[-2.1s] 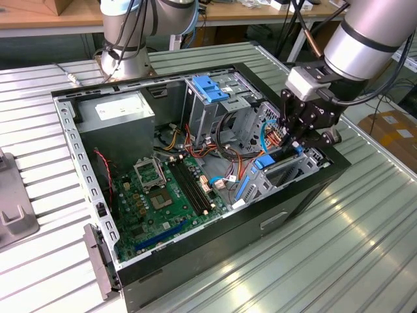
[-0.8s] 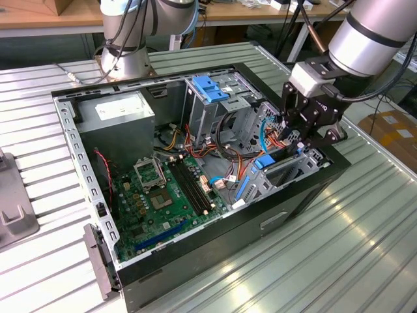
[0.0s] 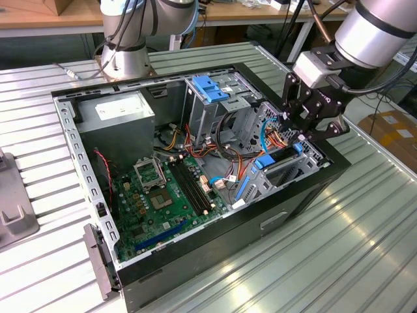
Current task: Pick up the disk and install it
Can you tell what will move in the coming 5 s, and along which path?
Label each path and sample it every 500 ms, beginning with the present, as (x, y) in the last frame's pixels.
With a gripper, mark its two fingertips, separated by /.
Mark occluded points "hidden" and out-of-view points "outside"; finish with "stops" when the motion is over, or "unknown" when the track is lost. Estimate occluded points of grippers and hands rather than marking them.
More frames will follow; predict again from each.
gripper: (285, 131)/(294, 142) (287, 132)/(292, 140) (296, 138)/(296, 138) (305, 135)/(305, 135) (309, 133)/(309, 133) (309, 132)/(309, 132) (309, 132)/(309, 132) (310, 131)/(310, 131) (311, 129)/(311, 129) (313, 127)/(313, 127) (315, 124)/(315, 124)

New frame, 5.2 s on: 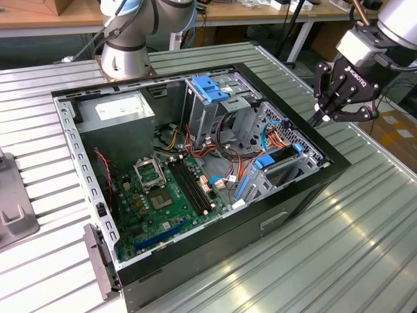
gripper: (315, 123)/(315, 123) (317, 121)/(317, 121) (317, 120)/(317, 120) (311, 122)/(311, 122) (307, 124)/(307, 124) (307, 124)/(307, 124) (304, 121)/(309, 127) (301, 116)/(313, 131) (298, 115)/(311, 131) (292, 112)/(304, 128) (293, 116)/(306, 131)

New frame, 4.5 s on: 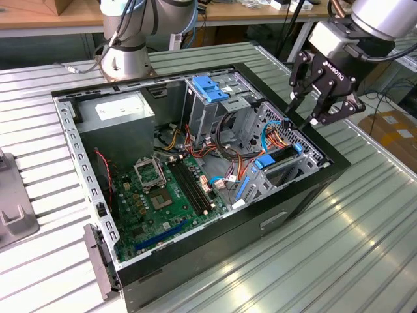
gripper: (292, 112)/(304, 128) (293, 116)/(306, 131) (290, 115)/(303, 129) (286, 114)/(299, 129) (285, 116)/(298, 130) (286, 118)/(299, 132) (285, 119)/(298, 133) (285, 119)/(298, 133) (285, 119)/(298, 133) (289, 124)/(293, 129) (290, 126)/(292, 128)

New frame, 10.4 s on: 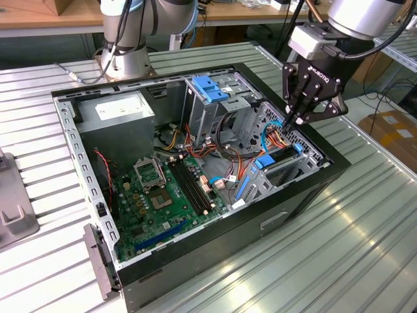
gripper: (289, 127)/(292, 129) (291, 129)/(293, 131) (292, 132)/(295, 135) (292, 135)/(294, 137) (290, 137)/(293, 139) (289, 138)/(291, 141) (288, 140)/(290, 142) (287, 141)/(289, 144) (286, 143)/(288, 145) stops

